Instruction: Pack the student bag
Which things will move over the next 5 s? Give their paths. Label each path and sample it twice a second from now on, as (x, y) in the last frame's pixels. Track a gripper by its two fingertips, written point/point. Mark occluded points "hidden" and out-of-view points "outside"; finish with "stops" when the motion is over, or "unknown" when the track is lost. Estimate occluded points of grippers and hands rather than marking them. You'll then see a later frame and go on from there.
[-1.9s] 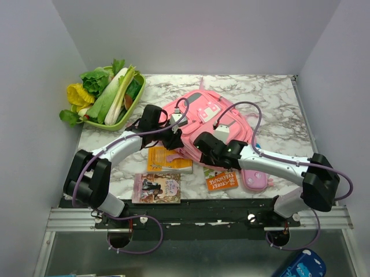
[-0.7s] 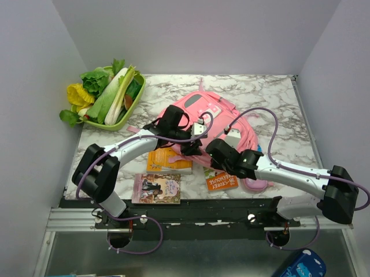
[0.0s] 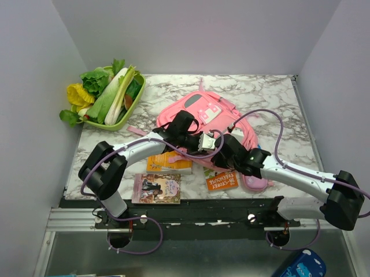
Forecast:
pink backpack: (207, 130) (205, 132) (203, 133) (202, 132) (202, 130) (203, 128) (206, 127) (205, 126) (200, 127) (192, 129) (190, 130)
robot's left gripper: (209, 150)/(208, 154) (209, 150)/(209, 151) (203, 154)/(203, 155) (199, 157)/(198, 157) (199, 149)/(198, 154) (218, 147)/(220, 157) (222, 136)/(225, 145) (229, 137)/(229, 137) (207, 145)/(207, 145) (184, 148)/(184, 148) (182, 141)/(182, 141)
robot's right gripper: (213, 159)/(213, 159) (222, 154)/(222, 154) (232, 144)/(232, 144) (238, 135)/(238, 135) (237, 132)/(237, 132) (239, 131)/(239, 131) (237, 130)/(237, 130) (241, 131)/(241, 131) (234, 139)/(234, 139) (229, 126)/(235, 127) (225, 128)/(230, 127)

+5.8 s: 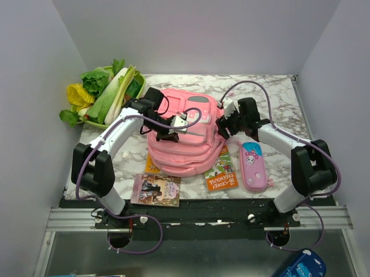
robot's left gripper: (179, 141)/(179, 141) (178, 141)/(178, 141) (178, 141)/(178, 141) (179, 139)/(179, 139) (177, 141)/(177, 141) (177, 142)/(177, 142) (177, 141)/(177, 141) (177, 141)/(177, 141) (179, 139)/(179, 143) (199, 149)/(198, 157) (198, 142)/(200, 152)
robot's right gripper: (218, 132)/(227, 124) (216, 129)/(220, 123) (216, 132)/(218, 129) (217, 131)/(217, 131) (217, 129)/(221, 124) (212, 134)/(219, 121) (213, 131)/(213, 131) (215, 133)/(215, 133) (218, 134)/(220, 132) (224, 123)/(224, 123) (219, 122)/(234, 118)

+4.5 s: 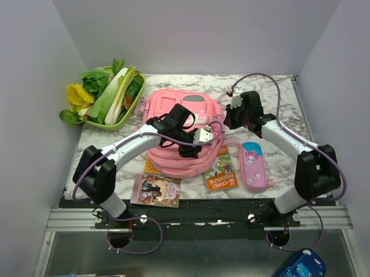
robot's left gripper: (199, 149)/(198, 157) (198, 142)/(200, 152) (199, 139)/(201, 148) (200, 145)/(200, 149) (206, 139)/(206, 139) (189, 158)/(189, 158) (189, 150)/(189, 150) (188, 151)/(188, 151) (189, 147)/(189, 147) stops
robot's right gripper: (224, 123)/(224, 123) (219, 122)/(234, 118) (221, 121)/(234, 116) (222, 119)/(236, 115) (225, 122)/(241, 113) (220, 141)/(229, 133) (219, 147)/(226, 141) (217, 142)/(223, 132) (214, 145)/(220, 135) (213, 140)/(216, 135) (212, 138)/(212, 138)

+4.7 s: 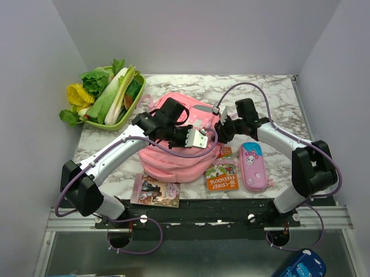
robot's right gripper: (212, 140)/(214, 135) (214, 137)/(214, 137) (214, 139)/(216, 137) (212, 142)/(216, 135) (208, 143)/(213, 134) (209, 140)/(209, 139) (213, 137)/(213, 137) (212, 142)/(213, 142) (210, 139)/(215, 134) (208, 140)/(209, 139) (210, 138)/(210, 138)

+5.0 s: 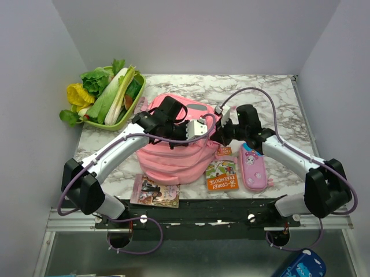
pink backpack: (178, 139) (181, 138) (180, 139) (176, 141) (176, 141) (176, 142) (178, 142) (180, 141) (182, 139) (186, 136) (191, 127)
orange Treehouse book: (221, 169) (221, 169) (221, 169) (221, 169) (221, 169) (221, 169) (221, 169) (221, 169) (221, 169) (221, 169) (229, 166)
robot's left gripper: (189, 145)/(189, 145) (193, 141)/(193, 141) (190, 143)/(190, 143) (186, 147)/(186, 147) (186, 148)/(186, 148) (187, 147)/(187, 147) (190, 148)/(190, 148) (193, 146)/(193, 146) (200, 141)/(200, 141) (204, 139)/(204, 139) (214, 119)/(214, 119)
robot's right gripper: (210, 138)/(210, 138) (212, 140)/(212, 140) (211, 141)/(217, 136) (205, 143)/(210, 138) (204, 145)/(207, 142) (208, 145)/(208, 145) (207, 145)/(207, 145) (206, 150)/(206, 150) (209, 149)/(209, 149) (211, 149)/(211, 149) (191, 150)/(191, 150)

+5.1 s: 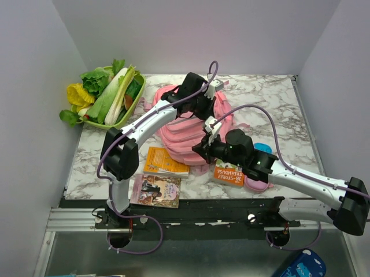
pink backpack: (193, 125) (188, 131) (184, 133) (182, 137) stops
robot's left gripper: (214, 118)/(214, 118) (201, 128)/(201, 128) (197, 131)/(197, 131) (193, 134)/(193, 134) (192, 135)/(192, 135) (192, 136)/(192, 136) (192, 136)/(192, 136) (192, 136)/(192, 136) (192, 137)/(192, 137) (193, 137)/(193, 137) (195, 137)/(195, 137)
robot's right gripper: (192, 148)/(192, 148) (216, 135)/(223, 130) (209, 146)/(216, 140) (212, 143)/(219, 137) (206, 145)/(213, 138) (204, 144)/(208, 138) (206, 143)/(206, 143) (206, 145)/(207, 143) (205, 143)/(205, 143) (207, 143)/(207, 143) (209, 142)/(214, 136)

